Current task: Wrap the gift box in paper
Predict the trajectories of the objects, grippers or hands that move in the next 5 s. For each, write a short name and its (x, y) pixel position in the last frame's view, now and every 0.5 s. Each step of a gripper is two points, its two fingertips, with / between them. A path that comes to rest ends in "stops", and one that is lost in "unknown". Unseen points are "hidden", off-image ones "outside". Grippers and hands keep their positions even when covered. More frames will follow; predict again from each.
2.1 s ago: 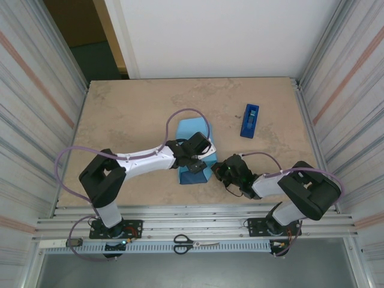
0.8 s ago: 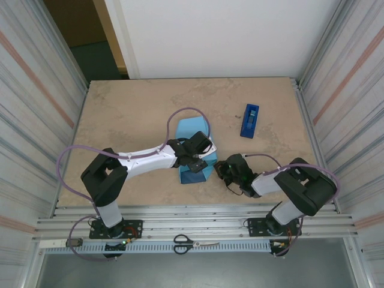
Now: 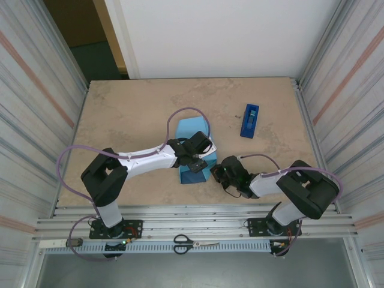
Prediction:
robot's left gripper: (193, 151)/(201, 164) (193, 151)/(201, 164) (193, 151)/(201, 164) (193, 151)/(201, 164) (193, 151)/(201, 164) (194, 151)/(203, 165) (200, 145)/(211, 159) (163, 152)/(173, 153) (166, 169)/(173, 167) (168, 159)/(179, 153) (174, 148)/(184, 142)
robot's right gripper: (211, 169)/(211, 170) (210, 172)/(210, 173) (207, 174)/(208, 174) (206, 177)/(206, 177) (205, 179)/(205, 179) (226, 166)/(227, 166) (222, 156)/(228, 162) (208, 141)/(220, 147) (204, 146)/(217, 150) (203, 147)/(215, 151) (203, 148)/(214, 153)

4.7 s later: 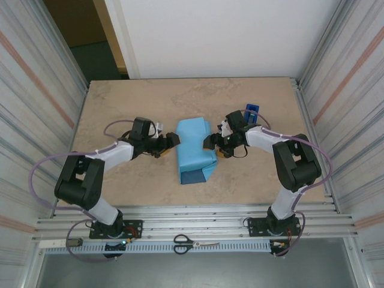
robot's left gripper: (170, 150)/(181, 143) (177, 145)/(187, 139) (180, 143)/(190, 137) (170, 149)/(178, 146) (167, 169)/(169, 168) (173, 171)/(173, 171) (177, 173)/(177, 173) (181, 172)/(181, 172) stops
robot's right gripper: (203, 148)/(214, 153) (206, 146)/(219, 152) (205, 141)/(218, 146) (202, 145)/(216, 150) stops

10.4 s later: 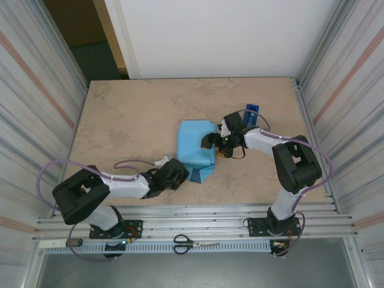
robot's left gripper: (187, 172)/(187, 172) (188, 175)/(188, 175) (191, 176)/(191, 176) (191, 176)/(191, 176) (184, 167)/(184, 167) (181, 172)/(181, 172) (183, 170)/(183, 170) (184, 169)/(184, 169) (184, 154)/(189, 154) (188, 146)/(196, 157) (195, 153)/(199, 169)
robot's right gripper: (202, 147)/(215, 153) (202, 147)/(215, 153) (202, 147)/(215, 153) (202, 147)/(215, 153) (202, 147)/(215, 153) (202, 147)/(215, 153) (202, 147)/(215, 153) (202, 147)/(215, 153) (202, 147)/(215, 153) (202, 141)/(216, 147) (221, 149)/(235, 158)

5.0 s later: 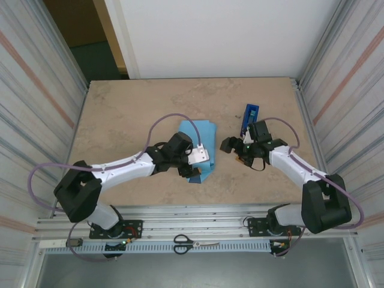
robot's left gripper: (195, 153)/(199, 169) (196, 150)/(199, 165) (199, 151)/(202, 166) (166, 131)/(179, 135) (173, 147)/(184, 144) (177, 155)/(187, 152) (169, 154)/(180, 152) (193, 153)/(197, 169) stops
robot's right gripper: (221, 149)/(235, 157) (223, 160)/(237, 169) (221, 162)/(234, 171) (215, 151)/(229, 160) (204, 137)/(217, 144) (199, 141)/(210, 147) (201, 137)/(214, 143) (222, 158)/(233, 165) (215, 172)/(221, 178) (211, 177)/(214, 181) (206, 181)/(208, 183)

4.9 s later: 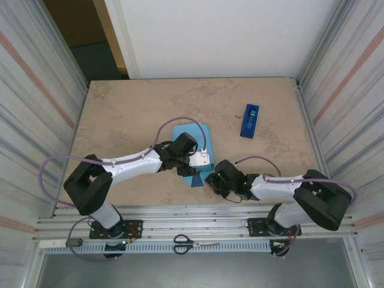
gift box in light blue paper: (193, 153) (193, 153) (193, 153) (193, 151) (192, 149) (192, 147) (192, 146) stops
robot's left gripper: (194, 156)/(195, 170) (194, 156)/(195, 170) (194, 156)/(195, 170) (194, 156)/(196, 170) (193, 154)/(194, 172) (188, 160)/(187, 181) (190, 160)/(189, 181) (190, 158)/(191, 175) (191, 157)/(192, 169) stops
robot's right gripper: (206, 181)/(209, 184) (203, 178)/(205, 181) (203, 178)/(203, 179) (202, 175)/(202, 176) (202, 173)/(202, 174) (202, 171)/(202, 172) (203, 169)/(204, 170) (204, 168)/(205, 170) (208, 168)/(210, 171) (207, 176)/(207, 176) (201, 168)/(201, 168)

